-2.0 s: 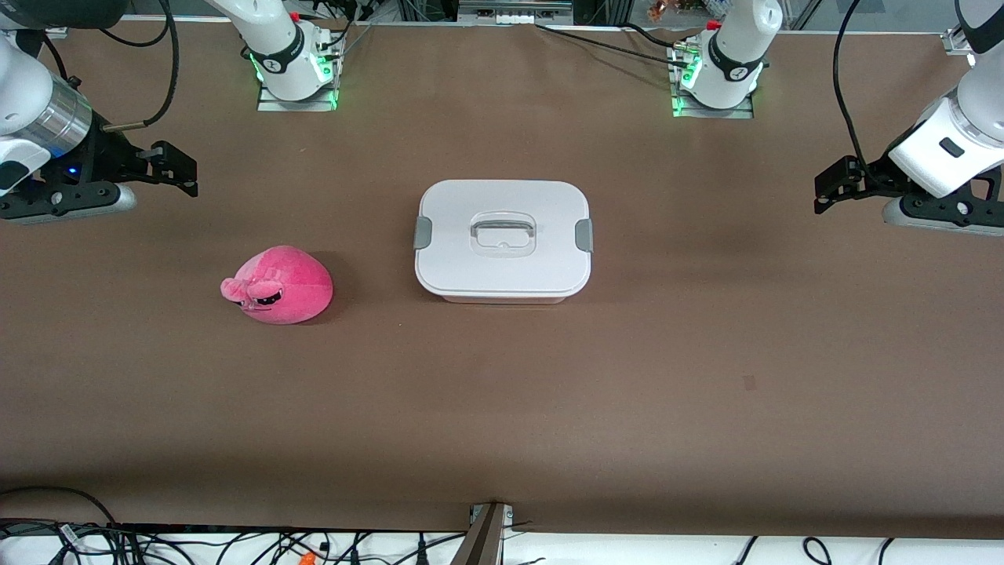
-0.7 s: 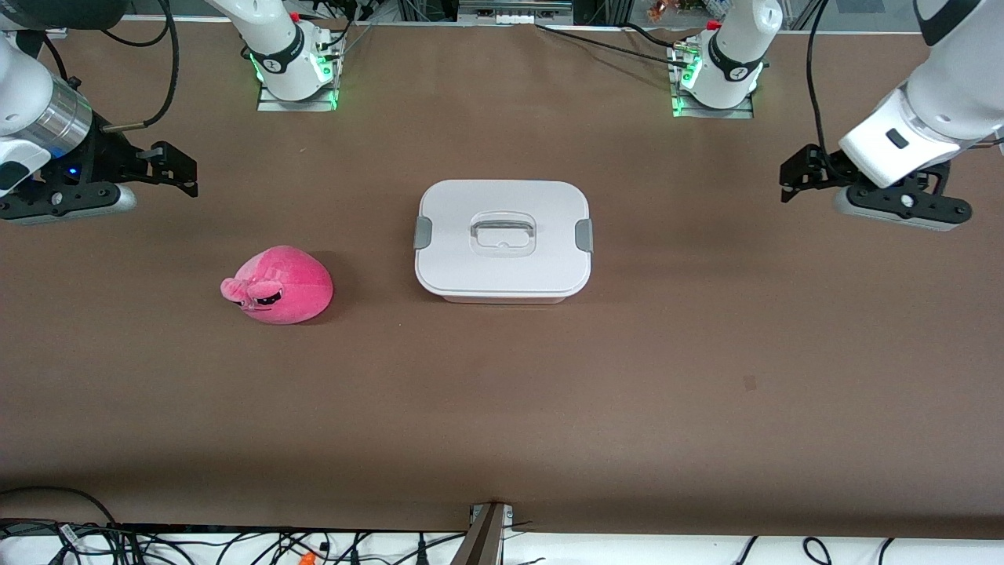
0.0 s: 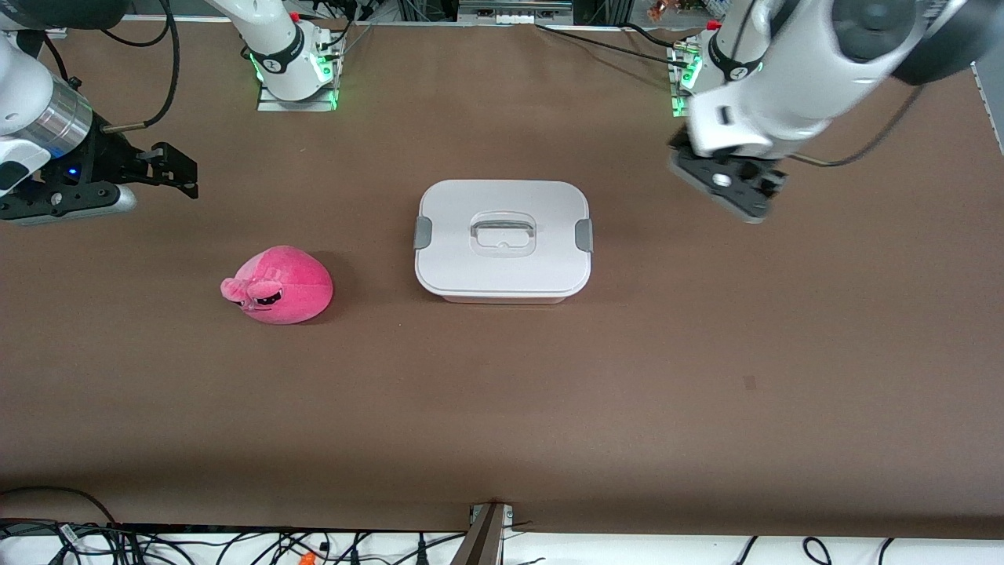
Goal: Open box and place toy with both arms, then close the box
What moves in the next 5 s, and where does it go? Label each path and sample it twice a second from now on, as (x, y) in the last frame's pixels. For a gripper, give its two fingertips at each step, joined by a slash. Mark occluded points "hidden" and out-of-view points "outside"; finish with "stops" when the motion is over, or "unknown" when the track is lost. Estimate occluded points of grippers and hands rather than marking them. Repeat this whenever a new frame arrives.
white box lid with handle: (504, 237) (504, 237) (504, 237) (504, 237) (504, 237) (504, 239) (504, 240) (555, 238) (660, 245) (768, 261) (793, 261)
robot's left gripper: (682, 166)/(731, 200) (575, 159)/(605, 203) (523, 189)/(537, 234) (514, 200)/(525, 241) (509, 210)/(513, 234) (513, 227)/(514, 231) (512, 228)/(512, 232) (556, 211)/(557, 214) (666, 226)/(668, 230) (805, 264)/(806, 268) (812, 260)/(813, 264)
robot's right gripper: (129, 202)/(193, 194) (131, 203)/(195, 194) (133, 203)/(197, 194) (132, 205)/(196, 195) (129, 206)/(193, 198) (134, 209)/(197, 200) (144, 216)/(205, 208) (183, 247)/(236, 239) (203, 253)/(252, 247) (217, 258)/(264, 253) (234, 265)/(278, 260)

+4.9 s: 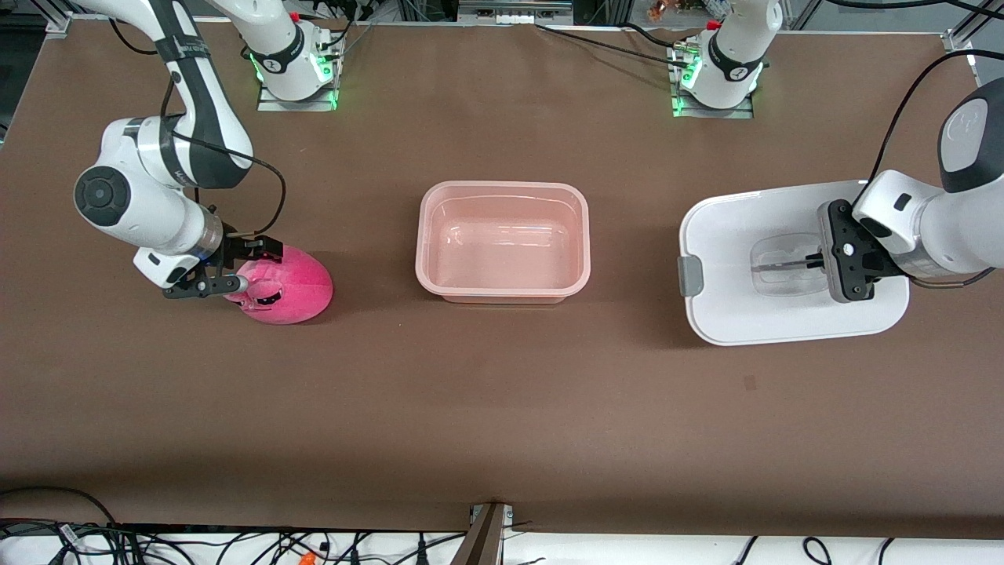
white box lid with handle: (794, 262) (789, 256) (795, 256) (796, 255) (797, 254) (797, 253) (797, 249) (789, 237) (786, 231) (783, 228) (715, 223)
pink plush toy: (281, 284) (281, 284) (282, 289) (317, 261) (370, 234) (427, 222) (460, 228) (481, 245) (499, 253) (510, 258) (511, 259)
robot's left gripper: (813, 262)/(814, 266) (809, 256)/(810, 260) (816, 256)/(816, 260) (818, 255)/(819, 259) (817, 255)/(818, 259) (817, 254)/(818, 258) (817, 250)/(818, 254) (809, 239)/(809, 243) (808, 233)/(809, 237) (806, 231)/(806, 235) (786, 227)/(786, 231)
robot's right gripper: (232, 264)/(276, 259) (247, 274)/(279, 270) (260, 280)/(265, 278) (285, 262)/(289, 260) (348, 220)/(352, 216) (428, 195)/(430, 191) (460, 211)/(462, 207) (480, 233)/(482, 229) (502, 258)/(515, 234) (493, 273)/(522, 240) (349, 275)/(403, 248)

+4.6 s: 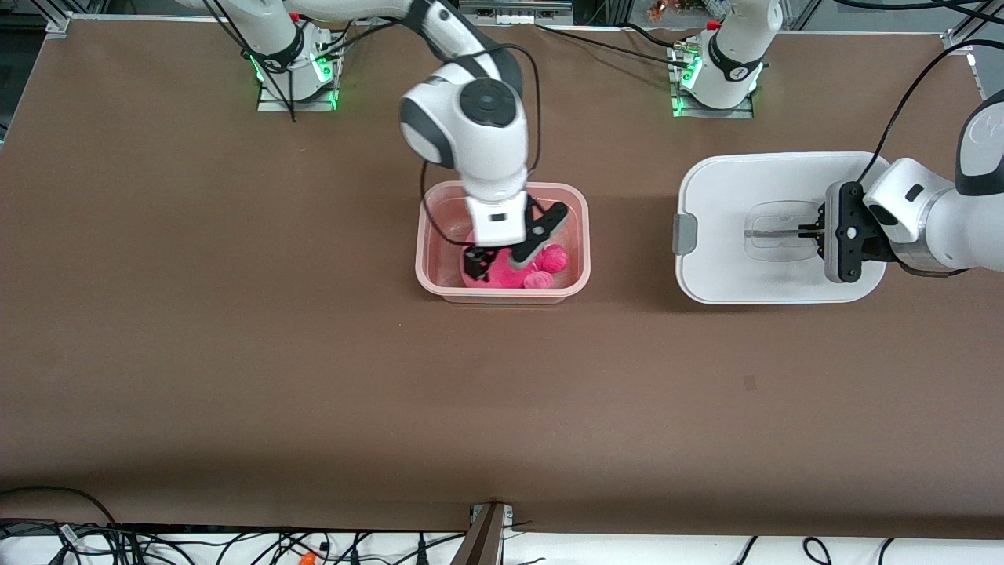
white box lid with handle: (783, 228) (704, 222) (625, 217) (552, 214) (514, 232) (504, 237) stops
robot's left gripper: (805, 230)/(805, 235) (780, 226)/(779, 230) (680, 225)/(679, 229) (552, 206)/(551, 209) (518, 224)/(518, 228) (513, 226)/(513, 230) (513, 227)/(513, 230) (514, 228)/(514, 231) (515, 221)/(517, 242) (548, 193)/(565, 235) (684, 192)/(728, 232)
robot's right gripper: (481, 279)/(514, 246) (323, 267)/(380, 243) (154, 204)/(215, 198) (135, 183)/(198, 180) (116, 185)/(183, 183) (115, 178)/(181, 177) stops

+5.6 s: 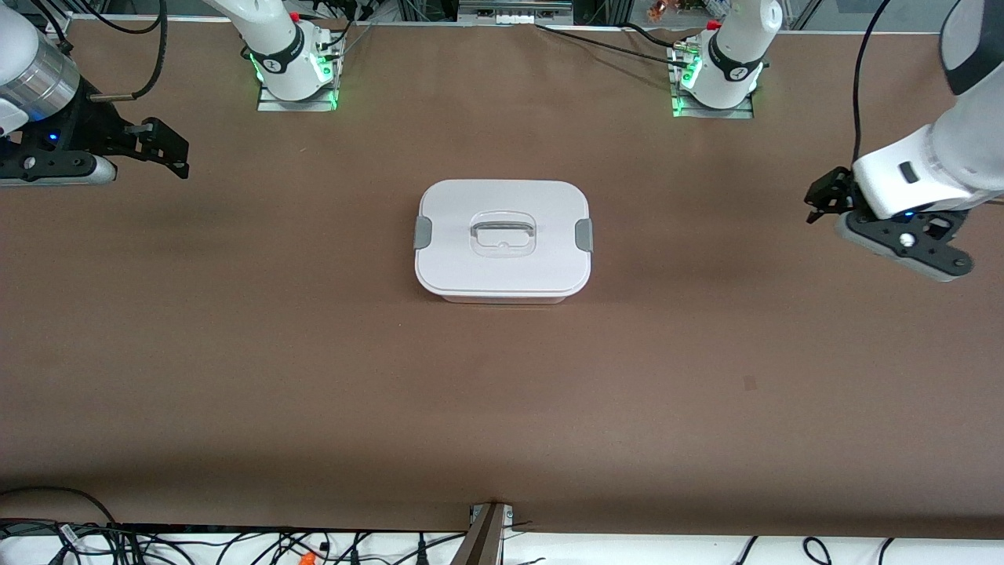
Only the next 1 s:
robot's left gripper: (812, 218)/(875, 247) (851, 218)/(917, 229) (841, 200)/(906, 205)

